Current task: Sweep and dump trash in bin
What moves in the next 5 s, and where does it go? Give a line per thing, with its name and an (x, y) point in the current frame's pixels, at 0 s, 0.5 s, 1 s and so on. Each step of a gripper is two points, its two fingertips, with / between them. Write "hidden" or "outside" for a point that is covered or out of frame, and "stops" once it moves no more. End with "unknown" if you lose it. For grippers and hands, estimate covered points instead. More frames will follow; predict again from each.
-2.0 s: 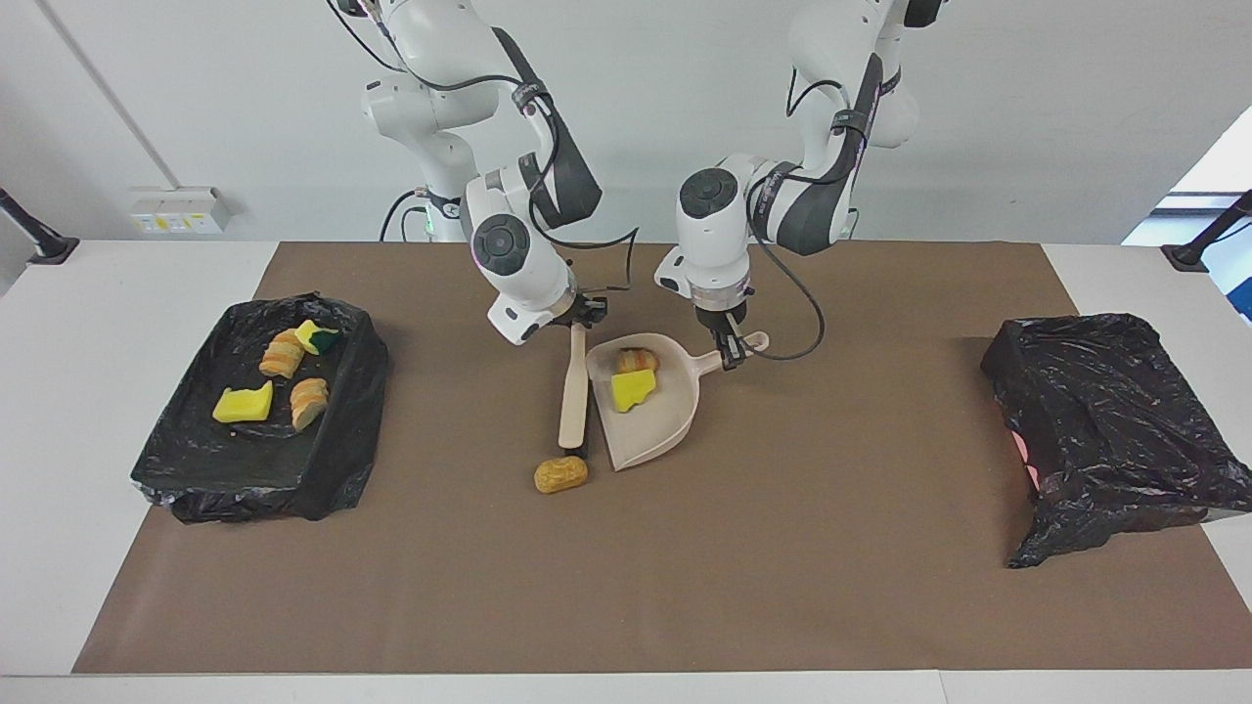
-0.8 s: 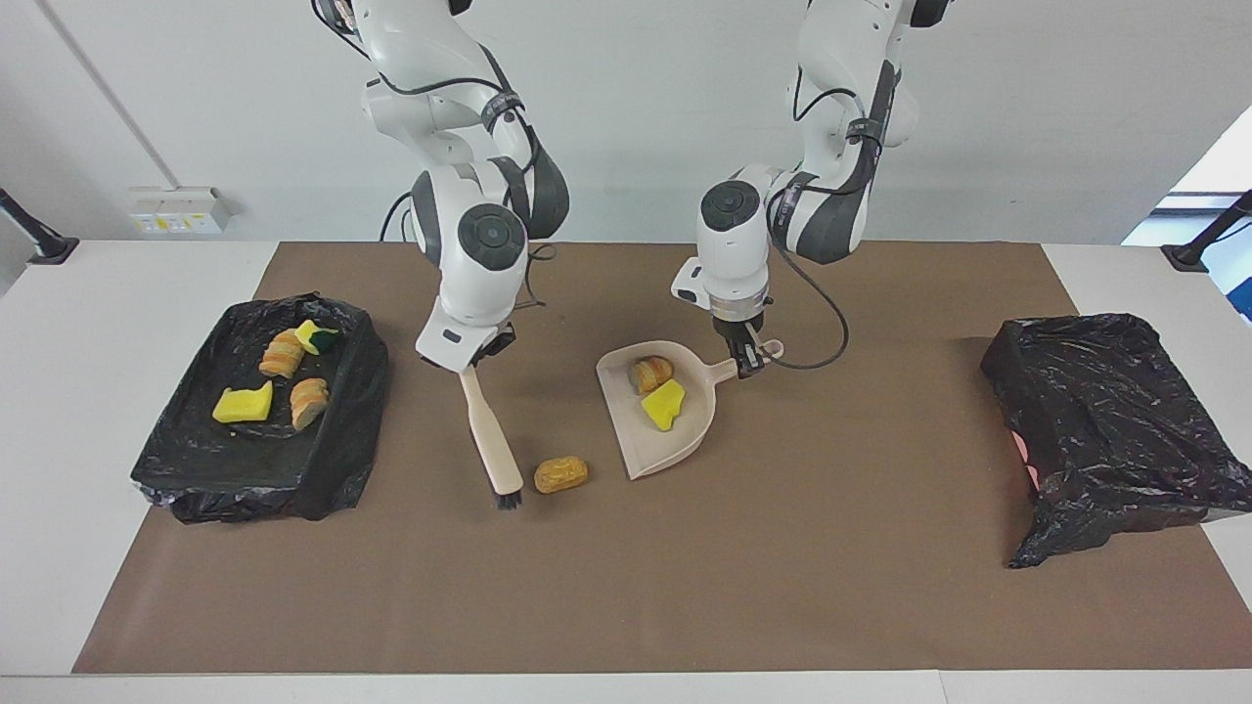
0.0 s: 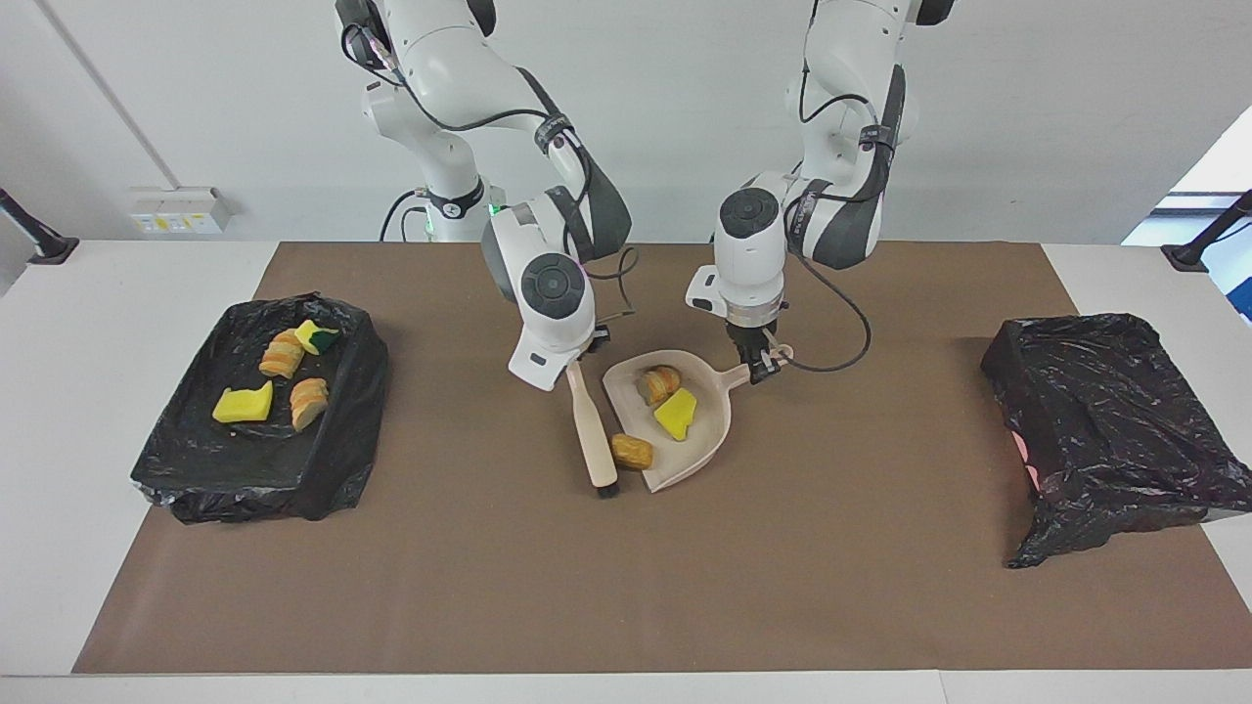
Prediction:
beige hand brush: (593, 432) (616, 410) (568, 370) (615, 322) (628, 303) (623, 307) stops
beige dustpan: (671, 413) (673, 409) (702, 407) (831, 403) (987, 405) (1145, 396) (1193, 387) (1213, 371) (1238, 360) (1245, 353) (1231, 354)
golden oblong bread piece: (630, 452) (664, 443) (692, 440) (830, 438) (998, 440) (1158, 427) (1195, 426) (1194, 422) (1116, 440) stops
small croissant piece: (659, 383) (661, 380) (694, 375) (814, 371) (952, 370) (1102, 362) (1150, 356) (1125, 362) (1069, 370) stops
yellow sponge piece: (675, 413) (682, 405) (712, 405) (842, 400) (995, 395) (1152, 384) (1199, 381) (1205, 371) (1234, 360) (1175, 406) (1160, 392)
robot's left gripper: (747, 368)/(756, 382) (749, 369)/(757, 383) (791, 374)/(797, 389) (924, 363)/(936, 378) (1078, 355)/(1095, 370) (1250, 339)/outside outside outside outside outside outside
robot's right gripper: (562, 361)/(577, 357) (598, 338)/(613, 335) (561, 293)/(578, 292) (608, 248)/(624, 247) (622, 244)/(636, 244) (620, 252)/(634, 253) (613, 254)/(649, 255) (581, 292)/(633, 295) (516, 311)/(573, 320) (441, 285)/(504, 295) (398, 269)/(463, 282)

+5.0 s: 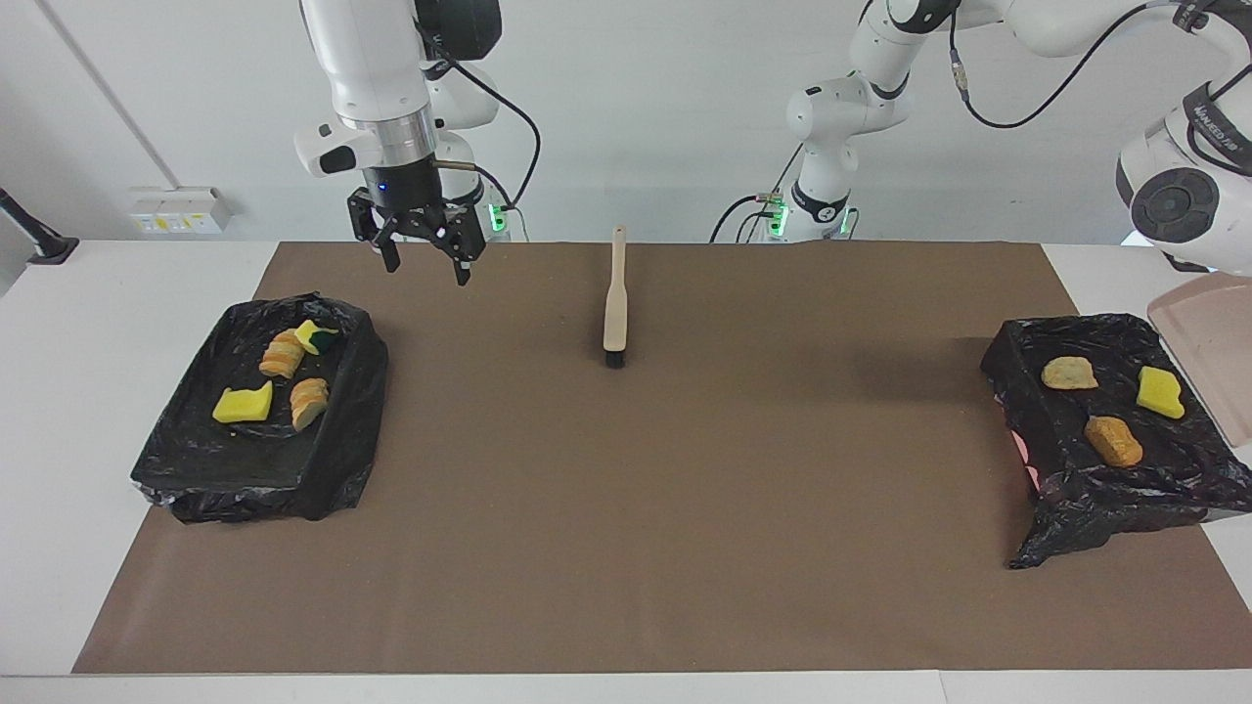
beige dustpan: (1230, 354) (1081, 392) (933, 427) (775, 458) (693, 469) (656, 491) (636, 499) (626, 503) stops
robot's left gripper: outside (1198, 318)/(1215, 336) (1005, 343)/(1024, 357) (810, 363)/(830, 371) (705, 374)/(725, 378) (650, 403)/(670, 404) (623, 415)/(642, 416) (616, 416)/(657, 418) (685, 398)/(746, 400) (796, 334)/(862, 338) (892, 259)/(963, 267)
robot's right gripper: (397, 269)/(462, 282) (343, 247)/(411, 259) (238, 216)/(310, 224) (251, 219)/(320, 227) (253, 221)/(322, 228) (254, 221)/(323, 228) (256, 222)/(325, 229) stops

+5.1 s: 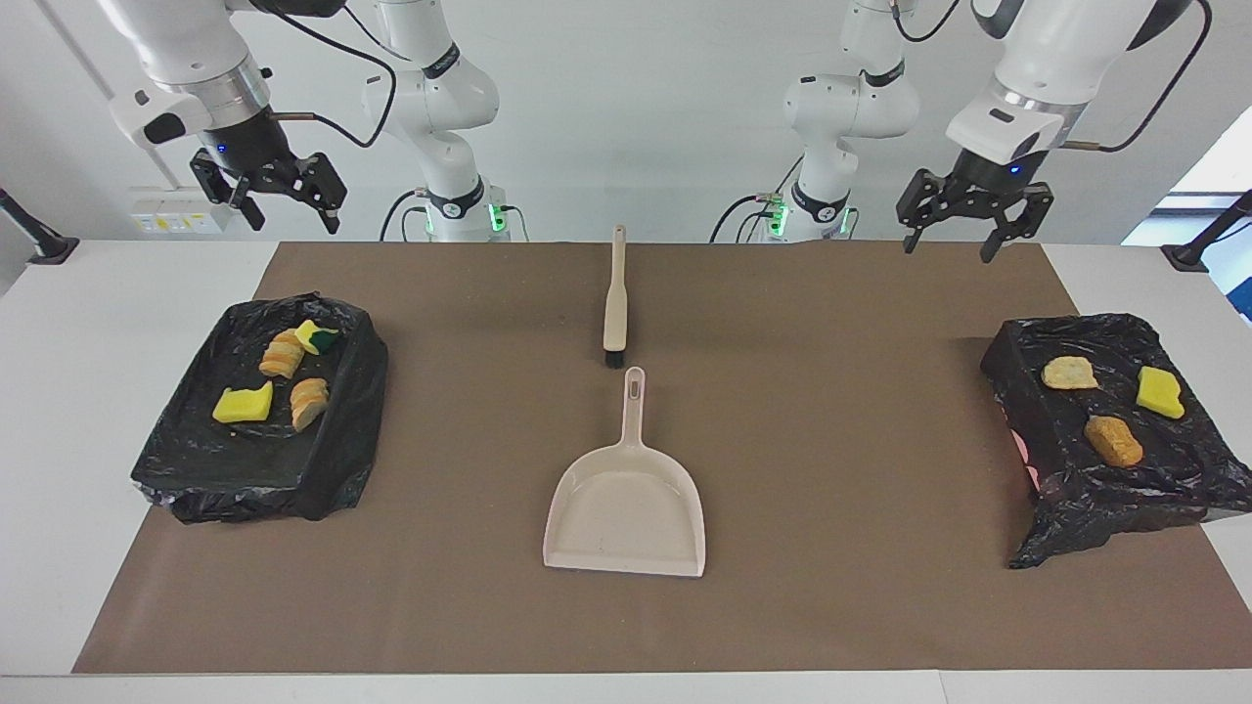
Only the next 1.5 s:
robot's left gripper: (912, 249)/(984, 257) (960, 231)/(1036, 241) stops

